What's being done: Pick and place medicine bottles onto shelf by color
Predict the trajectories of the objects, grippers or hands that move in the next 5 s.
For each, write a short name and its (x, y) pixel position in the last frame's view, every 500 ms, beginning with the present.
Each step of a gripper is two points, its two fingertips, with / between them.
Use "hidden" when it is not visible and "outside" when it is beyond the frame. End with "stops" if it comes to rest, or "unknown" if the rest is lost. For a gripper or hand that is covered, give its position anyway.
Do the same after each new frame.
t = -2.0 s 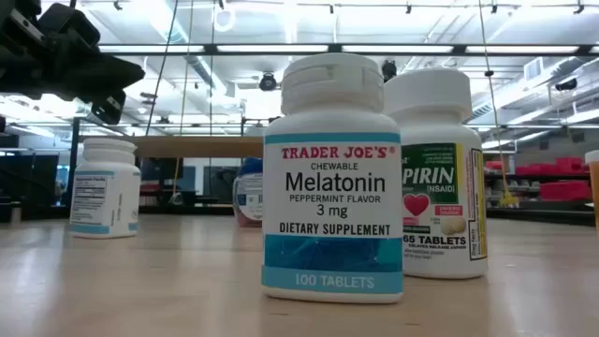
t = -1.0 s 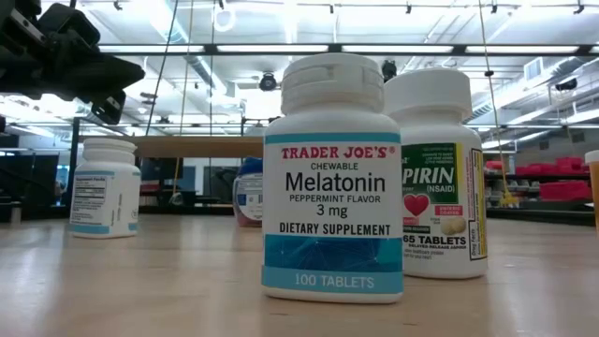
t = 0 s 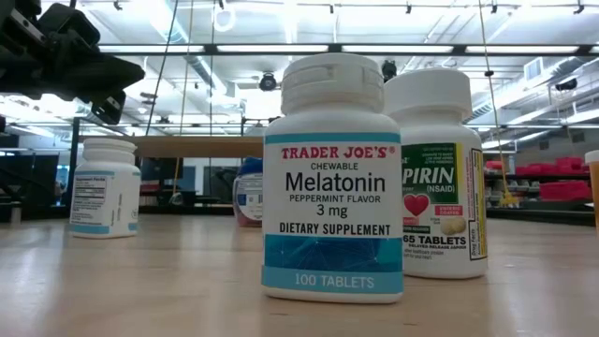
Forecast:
robot's left gripper: (143, 78)/(140, 74) (143, 76)/(140, 73) (144, 48)/(142, 45) (144, 45)/(142, 41) (150, 42)/(148, 39) (153, 45)/(151, 40) (159, 48)/(157, 41) (180, 35)/(177, 21) (199, 57)/(198, 49) stops
robot's right gripper: outside outside outside outside outside (376, 27)/(377, 29) (361, 42)/(363, 44) (362, 97)/(365, 99) (362, 99)/(365, 102) (387, 113)/(399, 125) (281, 140)/(293, 142)

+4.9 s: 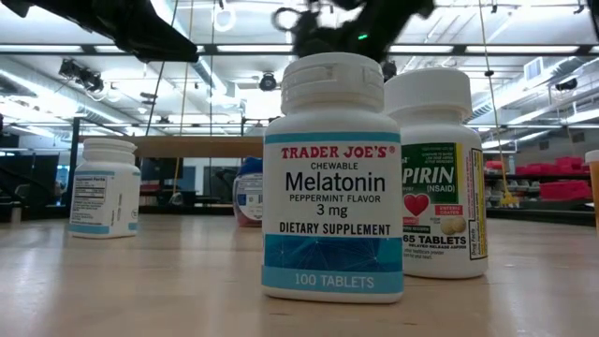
clear bottle with blue cap and red contents: (254, 193) (254, 193) (254, 193) (246, 171) (239, 149) (250, 127) (265, 112) hidden hidden hidden (289, 129)
robot's right gripper: (296, 138)/(308, 142) (263, 155)/(276, 157) (262, 169)/(276, 171) (256, 164)/(268, 167) (246, 145)/(257, 149) (247, 69)/(258, 76) (264, 88)/(273, 93) (273, 92)/(280, 96) (270, 89)/(278, 92) (282, 94)/(300, 99) (287, 95)/(304, 101)

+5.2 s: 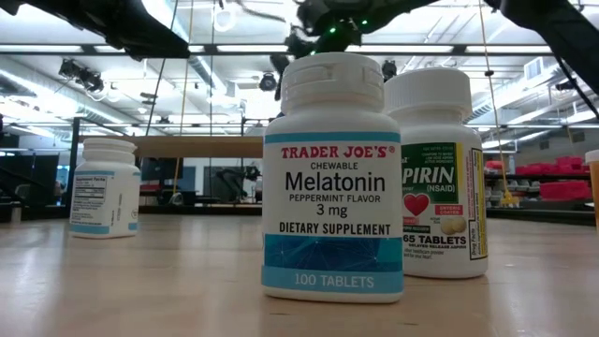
clear bottle with blue cap and red contents: (289, 129) (289, 129) hidden hidden hidden hidden (278, 126) (278, 124) (279, 126) (280, 130) (273, 130)
robot's right gripper: (276, 102)/(293, 106) (273, 103)/(294, 106) (277, 112)/(297, 117) (271, 126)/(291, 129) (272, 127)/(288, 128) (271, 127)/(280, 127) (273, 120)/(278, 123) stops

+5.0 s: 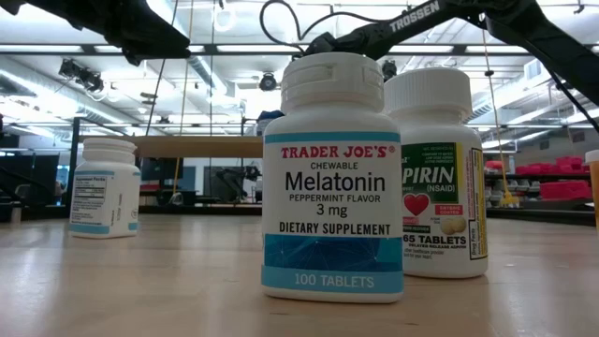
robot's left gripper: (191, 55)/(190, 45) (191, 57)/(189, 46) (191, 56)/(189, 46) (191, 55)/(190, 45) (193, 50)/(192, 40) (194, 47)/(193, 37) (194, 47)/(193, 37) (194, 47)/(193, 37) (194, 48)/(193, 38) (188, 42)/(178, 27) (169, 84)/(144, 63)
robot's right gripper: (275, 120)/(278, 121) (280, 120)/(285, 122) (273, 80)/(279, 85) (267, 76)/(274, 78) (275, 101)/(282, 106) (283, 110)/(291, 112) (279, 120)/(288, 123) (279, 124)/(287, 127) (286, 119)/(295, 122) (286, 70)/(293, 79) (278, 45)/(281, 61)

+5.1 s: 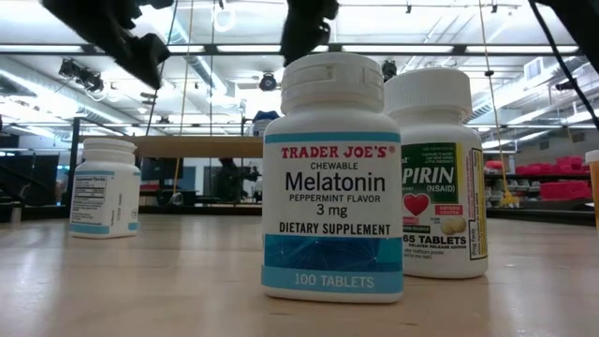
white bottle with light blue label: (105, 188) (105, 188) (105, 188) (107, 187) (109, 185) (145, 156) (180, 128) (197, 119) (201, 123) (209, 124) (215, 129)
robot's left gripper: (156, 89)/(122, 64) (124, 126)/(66, 104) (136, 164)/(80, 154) (134, 175)/(90, 170) (131, 170)/(104, 167) (189, 94)/(179, 90) (197, 101)/(193, 101) (202, 115)/(200, 114) (204, 120)/(202, 120) (214, 118)/(213, 119) (212, 122)/(212, 124)
robot's right gripper: (285, 56)/(289, 69) (320, 97)/(325, 92) (323, 80)/(328, 74) (325, 81)/(330, 75) (326, 81)/(330, 75) (328, 80)/(333, 73) (320, 76)/(326, 71) (306, 71)/(315, 68) stops

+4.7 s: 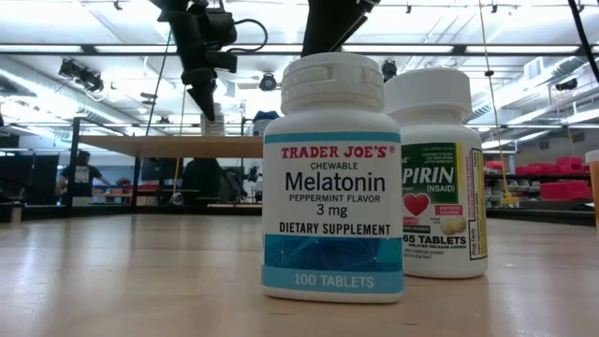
white bottle with light blue label: (212, 124) (216, 132) (216, 127) (215, 123) (249, 108) (260, 119) (262, 119) (265, 124) stops
robot's left gripper: (214, 119)/(213, 120) (218, 128)/(218, 130) (219, 113)/(220, 112) (217, 119)/(217, 116) (251, 106)/(248, 103) (262, 117)/(260, 114) (263, 114)/(263, 112) (268, 122)/(267, 121) (265, 122)/(265, 120) (263, 101)/(263, 98) (238, 64)/(240, 52)
robot's right gripper: (306, 70)/(314, 67) (305, 70)/(313, 67) (305, 70)/(313, 67) (308, 63)/(315, 61) (308, 61)/(317, 60) (312, 53)/(320, 55) (311, 53)/(320, 55) (312, 53)/(320, 55) (311, 53)/(320, 55) (310, 52)/(319, 55) (329, 51)/(332, 56)

